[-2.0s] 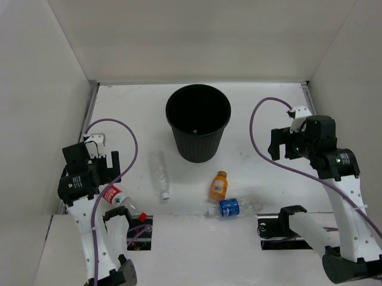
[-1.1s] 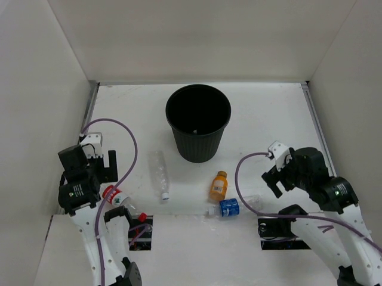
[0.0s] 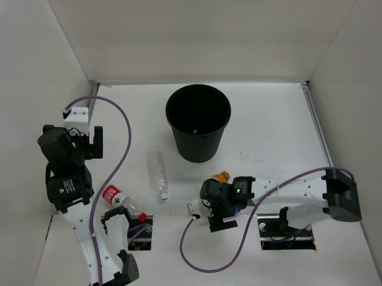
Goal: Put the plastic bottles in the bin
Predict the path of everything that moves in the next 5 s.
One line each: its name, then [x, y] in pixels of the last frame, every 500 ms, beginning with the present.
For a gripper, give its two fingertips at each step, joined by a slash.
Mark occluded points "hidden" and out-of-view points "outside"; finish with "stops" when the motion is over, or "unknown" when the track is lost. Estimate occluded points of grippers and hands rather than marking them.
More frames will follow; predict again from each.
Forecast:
blue-label bottle: [238, 203] [245, 194] [259, 188] [261, 187] [260, 187] [253, 181] [235, 155] [202, 111] [195, 112] [197, 120] [197, 122]
small orange bottle: [216, 184] [215, 184] [215, 178] [217, 172] [214, 174] [208, 181] [204, 192] [203, 202] [203, 198] [203, 191] [207, 182]
robot's left gripper: [65, 140]/[95, 140] [63, 137]/[94, 138] [61, 136]/[93, 137] [57, 129]/[89, 130] [54, 128]/[87, 130] [52, 128]/[86, 130] [57, 131]/[89, 133] [73, 141]/[101, 144] [79, 148]/[106, 151] [98, 149]/[122, 152] [130, 164]/[149, 157]
robot's right gripper: [225, 227]/[217, 205] [228, 222]/[226, 215] [222, 173]/[231, 153] [240, 180]/[254, 168] [251, 193]/[259, 174] [254, 193]/[255, 184] [227, 162]/[230, 149] [197, 116]/[203, 102] [177, 98]/[184, 85] [189, 101]/[203, 82] [307, 91]/[341, 83]

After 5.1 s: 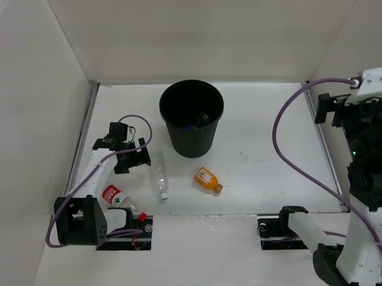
clear bottle with white cap: [159, 175] [159, 175] [150, 168] [104, 121] [161, 76] [187, 89] [199, 115] [202, 120] [202, 120] hidden hidden
small orange bottle: [208, 180] [210, 177] [210, 177] [207, 180] [204, 188] [203, 192] [203, 195] [202, 193] [198, 194] [158, 141] hidden
robot's left gripper: [131, 170]/[150, 163] [148, 163]/[166, 156] [158, 163]/[162, 162] [90, 108]/[98, 103] [162, 55]/[169, 57] [171, 72]/[189, 77] [3, 104]/[38, 89] [17, 125]/[50, 109] [22, 124]/[57, 110] [33, 136]/[63, 121] [49, 137]/[76, 125]
robot's right gripper: [320, 96]/[359, 90] [326, 106]/[366, 102] [328, 102]/[369, 98] [318, 97]/[354, 94] [297, 111]/[326, 108] [276, 126]/[300, 117] [220, 181]/[229, 161] [202, 208]/[207, 187] [193, 201]/[197, 186] [151, 150]/[159, 131] [184, 87]/[198, 74]

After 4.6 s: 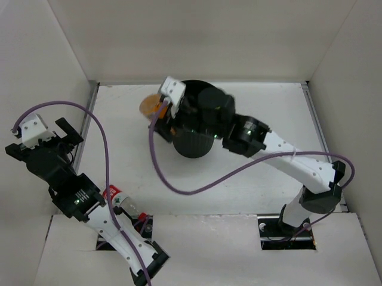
red-label bottle with red cap: [121, 200] [121, 200] [121, 200] [121, 200] [121, 200] [121, 200] [119, 200] [118, 197] [120, 149] [113, 107] [139, 92]
robot's left gripper: [35, 137]/[65, 123] [50, 138]/[77, 126] [82, 146]/[104, 136] [103, 160]/[120, 178] [120, 176]/[119, 200] [127, 179]/[119, 199] [122, 189]/[116, 201] [118, 190]/[115, 196] [122, 135]/[123, 142] [105, 103]/[109, 110] [119, 81]/[127, 88]
robot's right gripper: [151, 124]/[161, 104] [184, 98]/[196, 86] [195, 91]/[214, 74] [259, 79]/[287, 64] [277, 91]/[308, 77] [298, 86]/[334, 70] [299, 84]/[335, 67] [303, 83]/[340, 66] [299, 83]/[336, 66] [297, 78]/[333, 62] [295, 77]/[331, 61]

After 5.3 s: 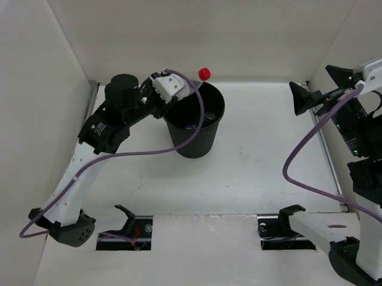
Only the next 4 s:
red-label bottle with red cap: [173, 92] [188, 110] [191, 118] stops
robot's left gripper: [168, 91]/[174, 99] [184, 86]/[199, 106] [88, 59]/[117, 68] [18, 130]/[54, 119] [36, 134]/[69, 124] [67, 136]/[95, 129] [81, 138]/[106, 132] [86, 139]/[110, 133] [85, 139]/[109, 133]
robot's right gripper: [292, 81]/[327, 66] [293, 97]/[325, 86] [289, 124]/[317, 115] [317, 116]/[349, 121] [302, 125]/[329, 127] [297, 146]/[324, 150] [289, 142]/[310, 147] [284, 143]/[303, 148] [270, 150]/[283, 149]

